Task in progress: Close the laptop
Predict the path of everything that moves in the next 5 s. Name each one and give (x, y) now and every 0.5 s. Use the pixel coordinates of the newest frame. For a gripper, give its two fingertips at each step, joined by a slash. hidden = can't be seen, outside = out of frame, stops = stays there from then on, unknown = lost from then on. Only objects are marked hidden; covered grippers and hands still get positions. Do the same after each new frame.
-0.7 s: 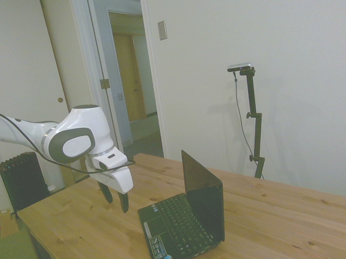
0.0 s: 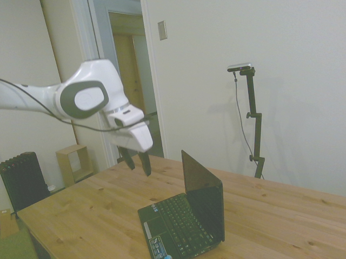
black laptop: (187, 213) (187, 213) (187, 213) (187, 213) (187, 213) (187, 213) (187, 213) (186, 213) (185, 214) (181, 218) (178, 223)
gripper: (147, 176)/(133, 170) (191, 141)/(175, 138) (230, 153)/(212, 147) (240, 166)/(223, 157) (222, 176)/(209, 165) (223, 179)/(215, 170) (220, 177)/(216, 173) (211, 170)/(211, 170) (195, 170)/(195, 170) (179, 177)/(179, 177) (156, 192)/(156, 192)

